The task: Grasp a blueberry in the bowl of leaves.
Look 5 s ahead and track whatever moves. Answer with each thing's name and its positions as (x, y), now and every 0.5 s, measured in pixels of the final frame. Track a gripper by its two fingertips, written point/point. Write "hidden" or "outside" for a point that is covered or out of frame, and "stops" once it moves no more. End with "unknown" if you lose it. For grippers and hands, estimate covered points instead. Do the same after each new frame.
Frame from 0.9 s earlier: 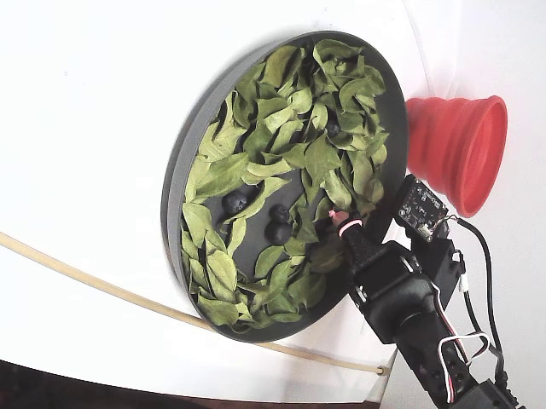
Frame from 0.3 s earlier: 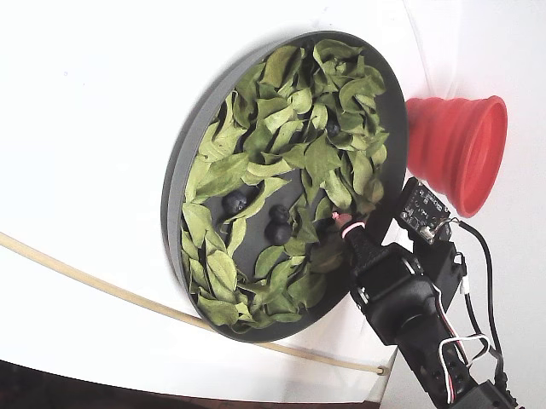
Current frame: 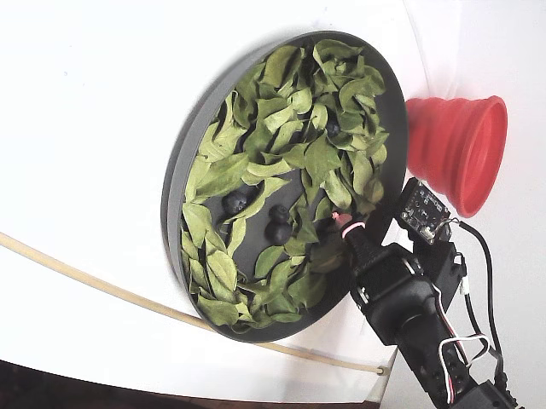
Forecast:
blueberry: (325, 228) (325, 228) (325, 228) (325, 228) (325, 229) (325, 230) (324, 230) (323, 230) (322, 230) (319, 233) (314, 237)
black gripper: (334, 216)/(349, 218) (325, 221)/(340, 223) (319, 224)/(334, 225) (312, 226)/(330, 227) (309, 229)/(329, 228) (305, 231)/(329, 229) (303, 233)/(329, 230) (302, 234)/(328, 231) (300, 234)/(327, 231) (298, 236)/(324, 233) (295, 238)/(318, 238)

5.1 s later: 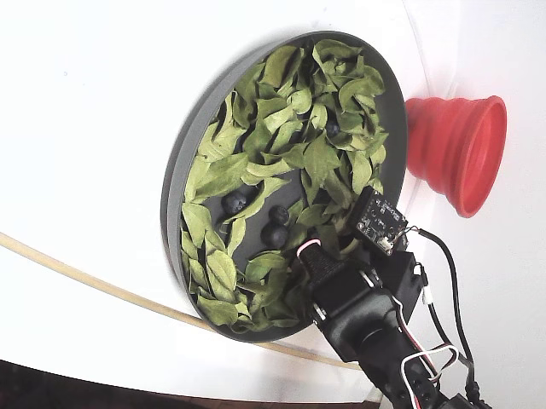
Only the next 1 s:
blueberry: (313, 238) (308, 244) (326, 237)
black gripper: (294, 239)/(317, 239) (291, 245)/(312, 245) (307, 235)/(331, 238)

